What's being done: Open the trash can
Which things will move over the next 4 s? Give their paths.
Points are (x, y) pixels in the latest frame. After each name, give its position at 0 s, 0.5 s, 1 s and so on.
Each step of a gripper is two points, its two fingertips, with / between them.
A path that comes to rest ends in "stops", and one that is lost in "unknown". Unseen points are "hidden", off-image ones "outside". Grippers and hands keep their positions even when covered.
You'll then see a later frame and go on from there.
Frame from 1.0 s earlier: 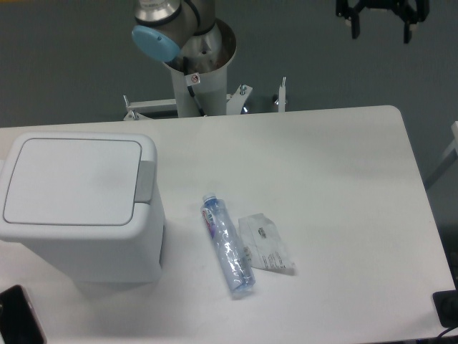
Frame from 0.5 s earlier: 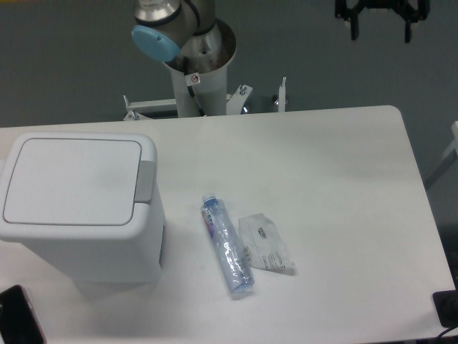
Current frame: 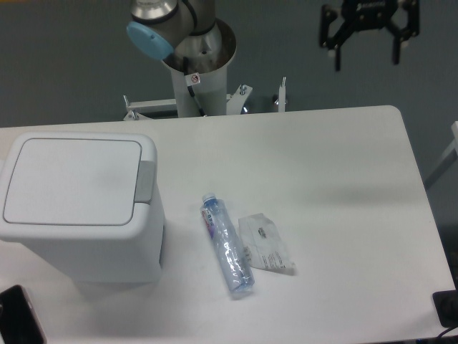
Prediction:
white trash can lid: (73, 181) (73, 181) (73, 181) (73, 181) (73, 181) (73, 181) (73, 181) (52, 172) (21, 157)
gripper: (391, 64)/(338, 71) (296, 126)/(247, 130) (242, 164)/(200, 168) (211, 182)/(164, 183) (201, 189)/(153, 189) (197, 188)/(149, 188) stops

